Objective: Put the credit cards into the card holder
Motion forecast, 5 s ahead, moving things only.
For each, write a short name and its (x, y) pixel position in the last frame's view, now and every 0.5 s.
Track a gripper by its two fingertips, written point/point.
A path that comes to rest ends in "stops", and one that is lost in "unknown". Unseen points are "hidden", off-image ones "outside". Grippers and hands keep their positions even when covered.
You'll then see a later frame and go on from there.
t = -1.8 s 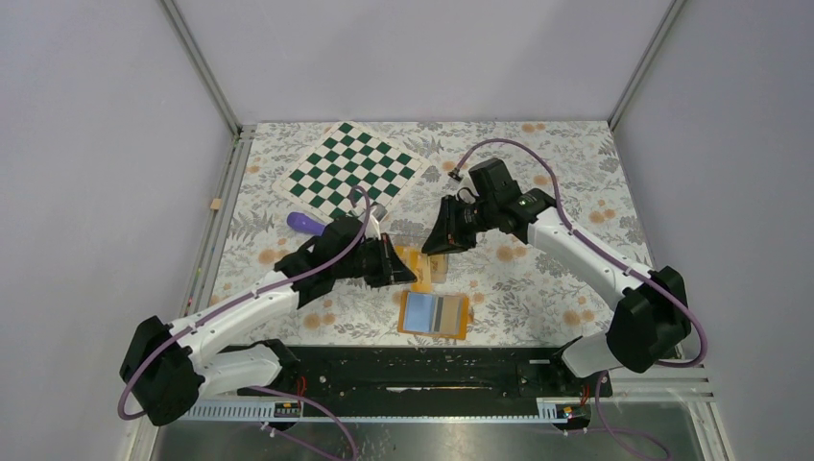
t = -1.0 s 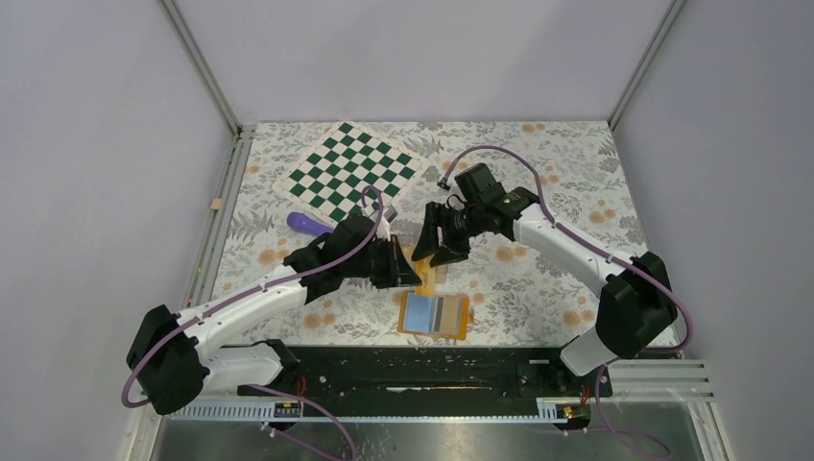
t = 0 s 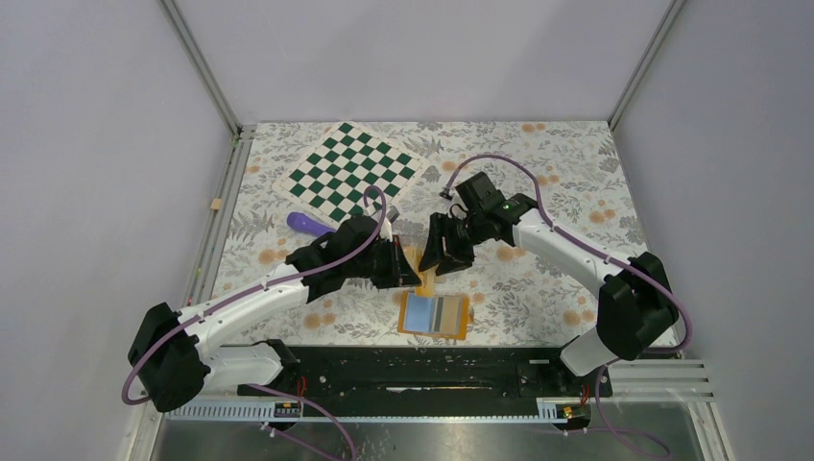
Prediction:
gold credit card: (425, 276) (425, 276) (425, 277) (425, 279) (434, 281) (438, 273) (440, 265) (443, 261) (438, 263) (425, 270) (419, 269)
robot's left gripper: (420, 281)/(420, 281) (420, 281)/(420, 281) (420, 280)/(421, 280) (418, 286)/(419, 286) (431, 285)/(432, 285) (435, 273)/(436, 272) (435, 269)/(435, 268) (437, 266)/(437, 266) (431, 271)/(431, 271) (414, 276)/(415, 277) (411, 273)/(411, 273)
robot's right gripper: (420, 268)/(435, 272) (418, 264)/(432, 269) (423, 264)/(431, 268) (426, 264)/(428, 266) (435, 251)/(449, 262) (449, 243)/(461, 256) (449, 248)/(459, 259) (450, 249)/(457, 258) (448, 235)/(454, 245) (439, 244)/(445, 251) (431, 253)/(441, 259)

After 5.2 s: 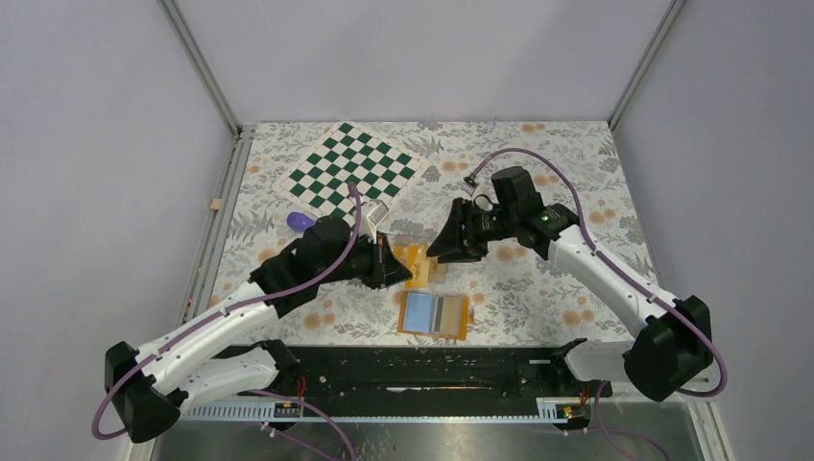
robot's right gripper: (427, 253)/(437, 259) (419, 251)/(427, 255) (421, 253)/(431, 256) (420, 254)/(426, 257) (419, 253)/(426, 255) (419, 254)/(427, 256) (416, 254)/(422, 256) (421, 257)/(430, 260) (418, 259)/(424, 260) (414, 257)/(427, 261) (421, 255)/(421, 255)

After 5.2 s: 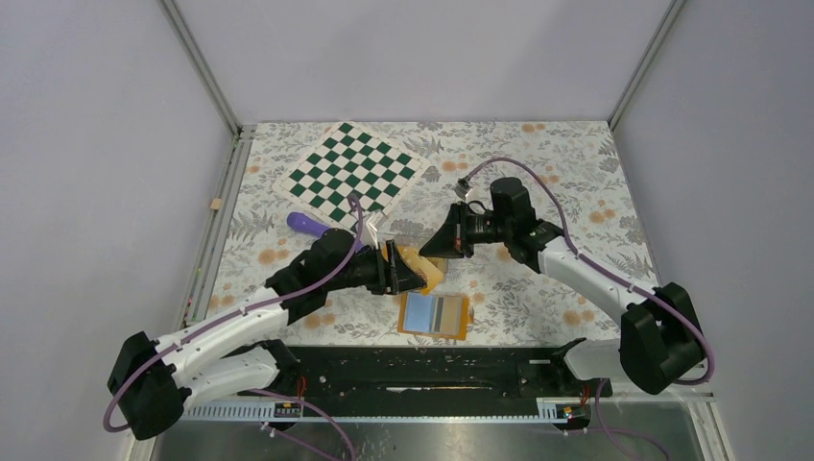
gold credit card: (424, 273) (420, 270) (416, 269) (411, 265) (407, 260) (409, 261) (411, 262) (404, 268) (402, 263) stops
robot's left gripper: (413, 282)/(426, 282) (424, 273)/(424, 273) (418, 270)/(418, 270) (413, 265)/(413, 265) (410, 262)/(410, 262) (410, 261)/(411, 261) (411, 263)/(412, 263) (404, 271)/(405, 271) (404, 265)/(404, 265) stops
robot's right gripper: (420, 252)/(420, 252) (422, 251)/(422, 251) (424, 249)/(427, 252) (429, 269)/(435, 274) (424, 268)/(424, 268) (422, 268)/(423, 270) (417, 264)/(424, 272) (422, 265)/(430, 271) (419, 261)/(424, 266) stops

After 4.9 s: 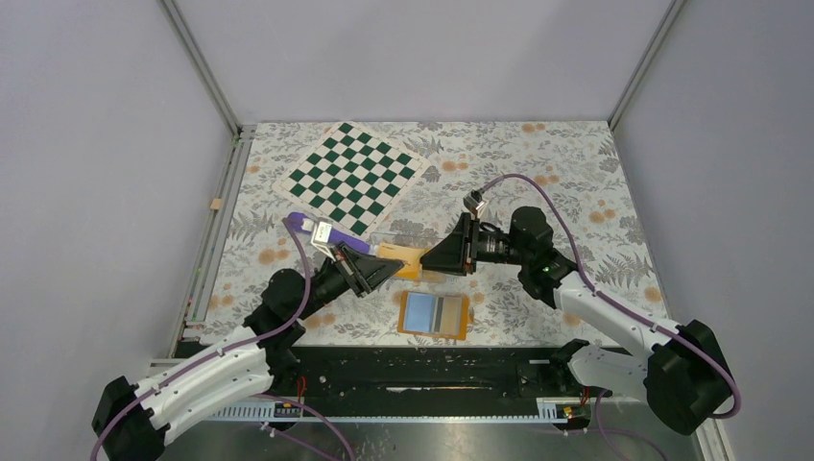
gold credit card: (399, 260) (397, 256) (395, 253) (385, 248) (380, 248) (379, 248) (378, 247) (379, 244) (380, 240) stops
robot's left gripper: (402, 260)/(402, 260) (398, 255)/(398, 255) (396, 253)/(396, 253) (386, 245)/(386, 245) (382, 246)/(382, 245) (382, 246)/(383, 246) (382, 245)/(383, 245) (382, 243)/(383, 243) (382, 242)/(383, 242) stops
robot's right gripper: (420, 259)/(422, 264) (423, 269)/(424, 271) (421, 268)/(423, 270) (400, 264)/(403, 269) (395, 259)/(400, 264) (392, 260)/(395, 263) (393, 257)/(395, 259) (390, 249)/(395, 256) (389, 244)/(395, 255) (390, 239)/(394, 253) (392, 233)/(394, 250)

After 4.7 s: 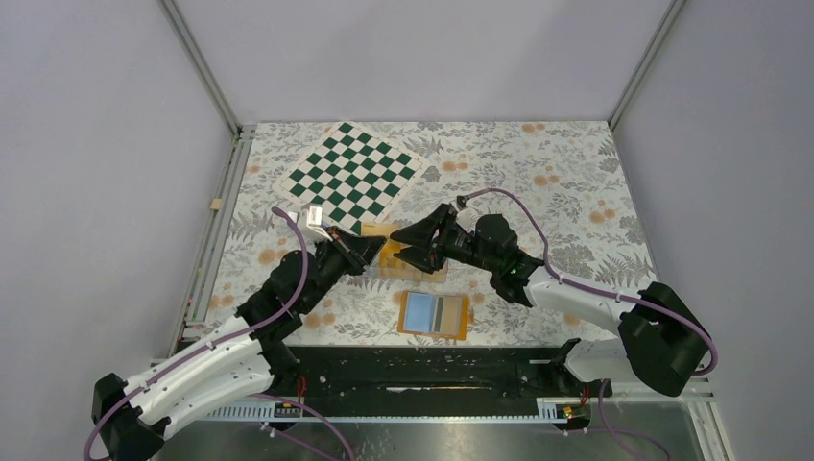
gold credit card: (382, 236) (383, 236) (385, 236) (387, 240) (389, 245) (398, 244) (413, 257) (415, 275) (413, 269) (417, 263) (421, 263)
robot's left gripper: (384, 238)/(384, 238) (385, 237)/(386, 237) (386, 238)/(386, 238) (391, 242)/(391, 242) (391, 246)/(392, 246) (402, 241)/(402, 241) (422, 264)/(423, 264) (420, 279)/(420, 279) (416, 271)/(416, 271) (423, 265)/(423, 265) (423, 266)/(424, 266)
robot's right gripper: (391, 234)/(394, 251) (392, 233)/(395, 251) (392, 233)/(394, 252) (394, 243)/(399, 256) (399, 245)/(404, 255) (410, 241)/(413, 246) (414, 224)/(414, 228) (423, 229)/(425, 234) (430, 248)/(434, 254) (430, 253)/(433, 257) (435, 252)/(441, 258)

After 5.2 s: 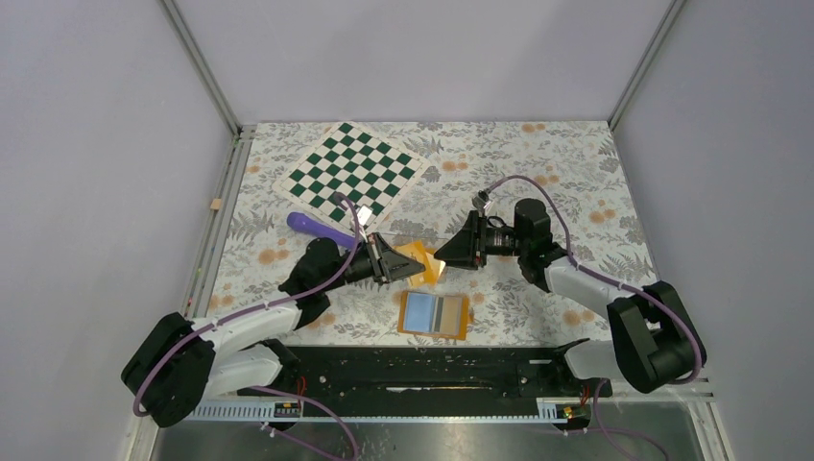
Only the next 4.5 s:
gold credit card: (422, 262) (423, 262) (424, 261) (424, 260) (424, 259) (435, 258) (451, 262) (455, 270) (452, 274) (448, 270)
robot's left gripper: (424, 265)/(424, 265) (426, 264)/(426, 264) (426, 260)/(426, 260) (423, 262)/(423, 262) (422, 264)/(423, 264) (422, 268)/(423, 267) (418, 254)/(420, 253) (414, 254)/(422, 252) (404, 250)/(418, 248) (426, 274)/(434, 269)
robot's right gripper: (435, 254)/(437, 260) (432, 254)/(432, 256) (428, 258)/(428, 258) (429, 259)/(429, 263) (432, 267)/(432, 267) (445, 259)/(445, 259) (465, 265)/(465, 265) (468, 274)/(468, 274) (467, 280)/(467, 280) (460, 274)/(460, 274)

